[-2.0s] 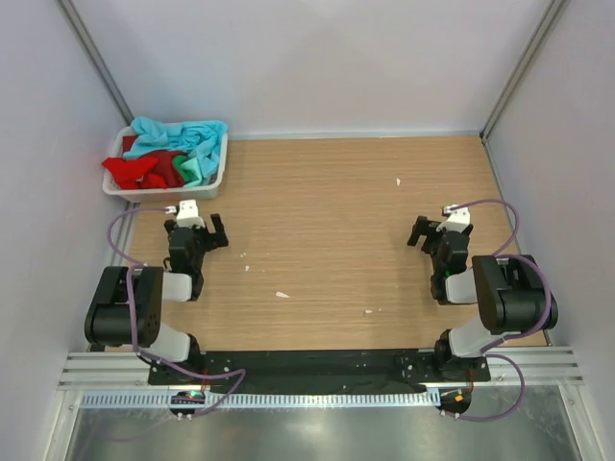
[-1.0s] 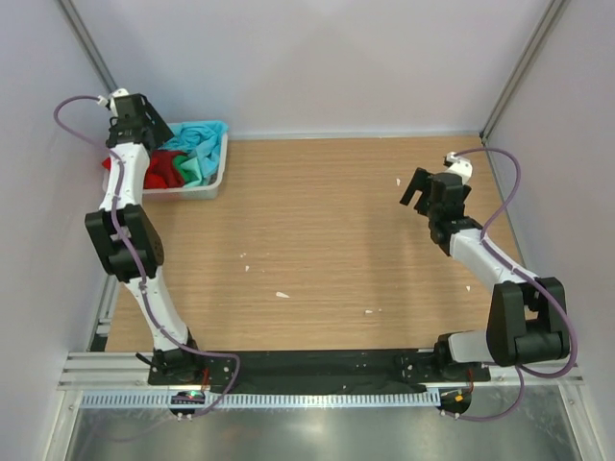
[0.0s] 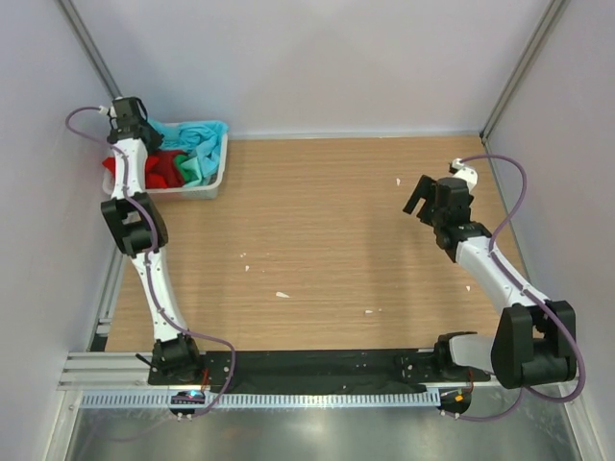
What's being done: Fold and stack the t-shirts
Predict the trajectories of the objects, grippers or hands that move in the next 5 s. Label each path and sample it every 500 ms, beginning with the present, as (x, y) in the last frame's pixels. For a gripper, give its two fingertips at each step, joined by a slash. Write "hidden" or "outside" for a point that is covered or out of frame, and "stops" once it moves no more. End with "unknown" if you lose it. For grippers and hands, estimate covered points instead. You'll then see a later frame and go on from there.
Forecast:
turquoise t-shirt: (183, 144) (195, 108) (214, 120) (244, 207) (273, 293) (276, 302) (276, 302) (293, 267) (328, 233) (326, 221) (331, 180)
robot's left gripper: (158, 145)/(159, 144) (171, 86)/(171, 86) (183, 83)/(185, 81) (240, 255)/(265, 250) (268, 270)/(289, 270) (287, 258)/(301, 259) (291, 261)/(292, 261) (286, 196)/(286, 196) (243, 191)/(243, 191) (268, 160)/(268, 160) (251, 126)/(251, 126)
robot's right gripper: (411, 202)/(438, 213) (406, 196)/(432, 207) (380, 195)/(408, 203) (345, 230)/(370, 230) (328, 294)/(347, 291) (325, 295)/(341, 292) (334, 292)/(334, 292) (335, 219)/(335, 219) (385, 192)/(385, 192) (374, 109)/(374, 109) (433, 97)/(433, 97)

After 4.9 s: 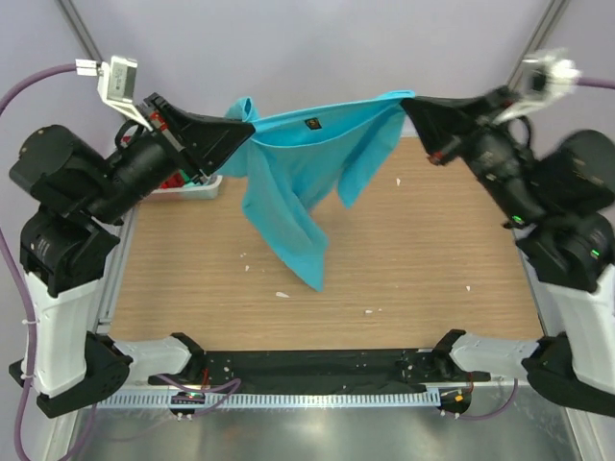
turquoise t-shirt: (308, 171) (482, 245) (453, 267) (346, 271) (344, 271) (344, 271) (346, 272) (340, 273) (330, 273) (329, 267) (332, 251)
robot's left gripper: (250, 121)/(250, 121) (181, 160)/(181, 160) (252, 185)/(263, 188) (259, 235)/(279, 233) (317, 268)/(337, 269) (314, 280)/(329, 281) (314, 269)/(314, 269) (254, 269)/(254, 269) (215, 283)/(216, 283) (220, 283)/(241, 276) (268, 259)/(275, 258)
robot's right gripper: (410, 93)/(410, 93) outside (298, 114)/(300, 114) (321, 187)/(341, 187) (365, 264)/(389, 269) (366, 277)/(379, 281) (374, 274)/(374, 274) (388, 245)/(388, 245) (386, 188)/(386, 188) (368, 232)/(387, 233) (379, 268)/(381, 268)

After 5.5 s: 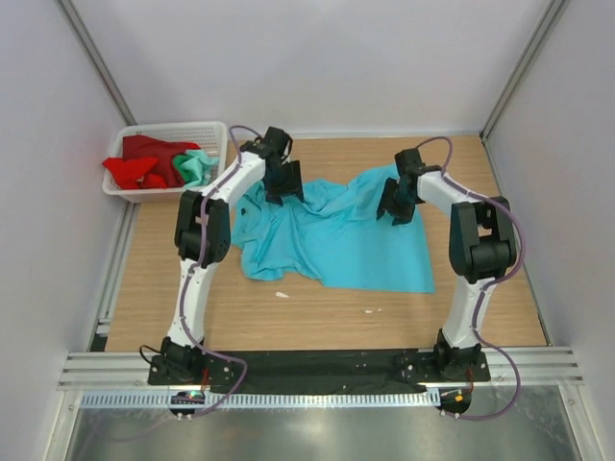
turquoise t-shirt: (336, 233) (338, 231) (338, 230) (338, 230) (337, 231) (331, 234) (332, 215) (323, 226) (323, 239) (329, 240) (332, 240)
robot's left gripper: (284, 205)/(303, 201) (253, 259)/(270, 254) (246, 266)/(258, 260) (240, 277)/(256, 269) (247, 272)/(247, 272) (223, 263)/(223, 263) (232, 192)/(232, 192) (220, 216)/(220, 216) (238, 248)/(247, 244) (229, 266)/(234, 263) (231, 270)/(234, 269)
robot's right gripper: (378, 219)/(392, 224) (387, 239)/(411, 248) (408, 265)/(428, 278) (411, 267)/(431, 281) (416, 278)/(429, 286) (423, 283)/(423, 283) (434, 235)/(434, 235) (442, 227)/(442, 227) (422, 259)/(426, 260) (420, 252)/(429, 256) (415, 257)/(425, 261)

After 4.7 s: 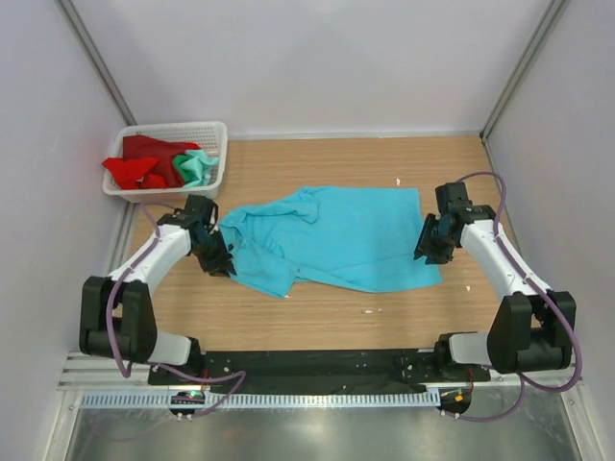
turquoise t-shirt: (332, 240) (332, 240) (332, 240) (332, 240) (332, 240) (332, 240) (332, 240) (332, 239) (328, 234) (320, 214) (318, 199)
robot's left gripper: (231, 275)/(234, 273) (228, 266)/(232, 264) (225, 272)/(232, 268) (228, 276)/(235, 272) (233, 275)/(235, 274) (236, 276)/(236, 276) (232, 261)/(232, 261) (231, 241)/(231, 241) (234, 239)/(234, 239) (227, 170)/(227, 170) (154, 106)/(154, 106)
robot's right gripper: (416, 257)/(426, 262) (415, 256)/(425, 260) (414, 255)/(423, 259) (413, 255)/(423, 259) (413, 258)/(422, 263) (411, 259)/(421, 263) (427, 274)/(435, 281) (433, 279)/(442, 287) (437, 281)/(437, 281) (446, 206)/(446, 206) (517, 186)/(517, 186)

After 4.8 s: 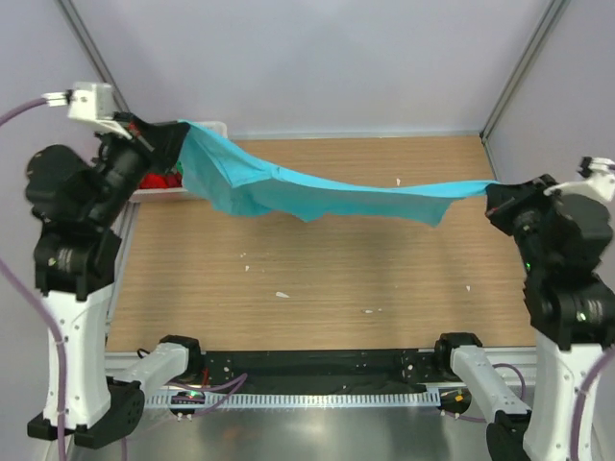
turquoise t-shirt: (313, 186) (329, 226) (345, 266) (349, 232) (352, 233) (352, 237) (352, 243) stops
robot's left gripper: (186, 121)/(186, 121) (151, 89)/(151, 89) (270, 144)/(270, 144) (282, 147)/(282, 147) (282, 135)/(282, 135) (278, 172)/(278, 172) (273, 189)/(273, 189) (270, 209)/(270, 209) (248, 207)/(264, 198) (262, 182)/(271, 178) (261, 204)/(269, 200)
robot's right gripper: (491, 185)/(491, 185) (508, 173)/(508, 173) (449, 206)/(449, 206) (447, 201)/(447, 201) (463, 173)/(463, 173) (460, 185)/(460, 185) (461, 192)/(461, 192) (459, 202)/(460, 202) (454, 206)/(470, 216) (456, 184)/(473, 194) (449, 210)/(464, 223)

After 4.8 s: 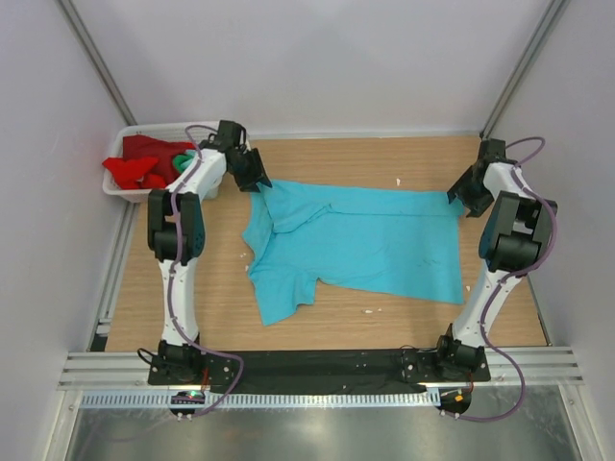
robot's left gripper: (261, 191)/(271, 186) (270, 218)/(282, 214) (273, 221)/(286, 218) (272, 230)/(285, 227) (274, 227)/(288, 225) (276, 233)/(289, 231) (276, 233)/(287, 232) (282, 228)/(282, 228) (286, 215)/(286, 215) (286, 215)/(286, 215) (284, 206)/(284, 206)
robot's right gripper: (451, 203)/(467, 215) (446, 209)/(461, 222) (445, 207)/(460, 220) (445, 208)/(460, 221) (444, 208)/(459, 221) (443, 209)/(458, 222) (442, 210)/(457, 223) (450, 214)/(458, 221) (458, 217)/(465, 226) (458, 209)/(465, 217) (459, 211)/(461, 213)

